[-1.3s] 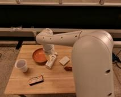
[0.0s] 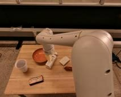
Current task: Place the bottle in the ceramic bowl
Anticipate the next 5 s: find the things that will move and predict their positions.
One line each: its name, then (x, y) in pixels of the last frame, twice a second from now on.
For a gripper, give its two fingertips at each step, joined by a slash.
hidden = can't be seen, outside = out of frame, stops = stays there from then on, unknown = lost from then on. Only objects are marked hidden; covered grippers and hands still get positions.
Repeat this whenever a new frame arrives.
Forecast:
robot's right gripper: (53, 55)/(50, 63) (53, 55)/(50, 63) (53, 55)/(50, 63) (55, 55)/(49, 62) (57, 57)/(50, 62) (55, 58)/(47, 62) (54, 59)/(46, 63) (55, 59)/(47, 64) (57, 59)/(47, 64) (57, 58)/(47, 64) (55, 59)/(45, 65)

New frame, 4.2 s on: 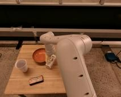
small white bottle: (51, 61) (51, 61) (51, 61) (50, 61) (50, 61) (52, 61) (55, 59) (59, 57) (55, 56) (50, 54) (44, 53)
robot's right gripper: (57, 58)/(47, 64) (56, 58)/(46, 64) (55, 59)/(45, 65) (55, 60)/(45, 66) (56, 62)/(48, 66) (55, 64)/(52, 65) (58, 63)/(57, 64) (59, 58)/(58, 58) (55, 55)/(54, 56) (50, 54)/(47, 56) (50, 53)/(42, 58)

